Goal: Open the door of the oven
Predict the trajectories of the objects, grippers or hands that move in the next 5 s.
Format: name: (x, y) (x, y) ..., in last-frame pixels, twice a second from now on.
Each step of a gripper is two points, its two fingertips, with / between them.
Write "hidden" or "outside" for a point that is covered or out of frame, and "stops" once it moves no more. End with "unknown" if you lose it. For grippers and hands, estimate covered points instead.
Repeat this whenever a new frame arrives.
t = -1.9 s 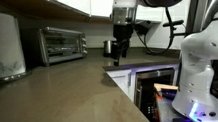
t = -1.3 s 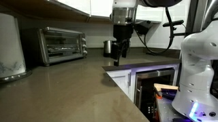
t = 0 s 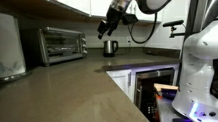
gripper: (108, 35)/(100, 38) (104, 31)/(95, 33) (102, 31)/(94, 32) (97, 22)/(89, 23) (92, 19)/(83, 19) (85, 18)/(76, 17) (76, 18)/(69, 16) (71, 22)/(67, 21) (70, 26)/(68, 26) (69, 26)/(68, 26) (68, 28)/(68, 28)

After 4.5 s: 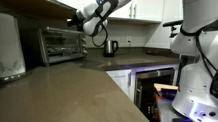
gripper: (69, 26)/(68, 26) (68, 28)/(68, 28) (68, 29)/(67, 29) (68, 29)/(67, 29) (68, 29)/(68, 29) (70, 29)/(69, 29) (72, 30)/(71, 30) (74, 31)/(73, 31) (75, 32)/(75, 32) (77, 33)/(76, 33) (78, 34)/(77, 34)

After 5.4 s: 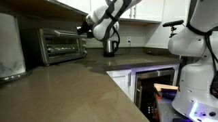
gripper: (79, 34)/(78, 34) (79, 36)/(78, 36) (79, 22)/(79, 22) (73, 14)/(73, 13) (70, 21)/(69, 21) (67, 30)/(67, 30) (68, 33)/(68, 33) (71, 29)/(70, 29) (68, 24)/(67, 24) (68, 29)/(67, 29) (68, 30)/(67, 29)

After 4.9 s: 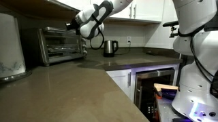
glass toaster oven door: (63, 44) (64, 45) (66, 45) (67, 46) (67, 46) (68, 47) (69, 48) (70, 48) (71, 49) stops
gripper: (68, 30)/(67, 29) (70, 30)/(69, 30) (72, 32)/(71, 32) (74, 34)/(73, 34) (77, 36)/(77, 36) (79, 37)/(79, 37) (79, 39)/(79, 39) (80, 41)/(79, 41) (81, 42)/(80, 43) stops

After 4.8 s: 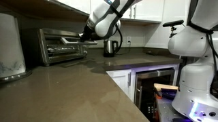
glass toaster oven door: (72, 49) (72, 50) (73, 51) (74, 52) (74, 53) (74, 53) (75, 54) stops
gripper: (82, 42)/(81, 42) (83, 44)/(82, 44) (84, 47)/(84, 47) (84, 47)/(84, 47) (85, 48)/(85, 48) (86, 49)/(85, 49) (86, 50)/(86, 50) (87, 52)/(86, 52) stops

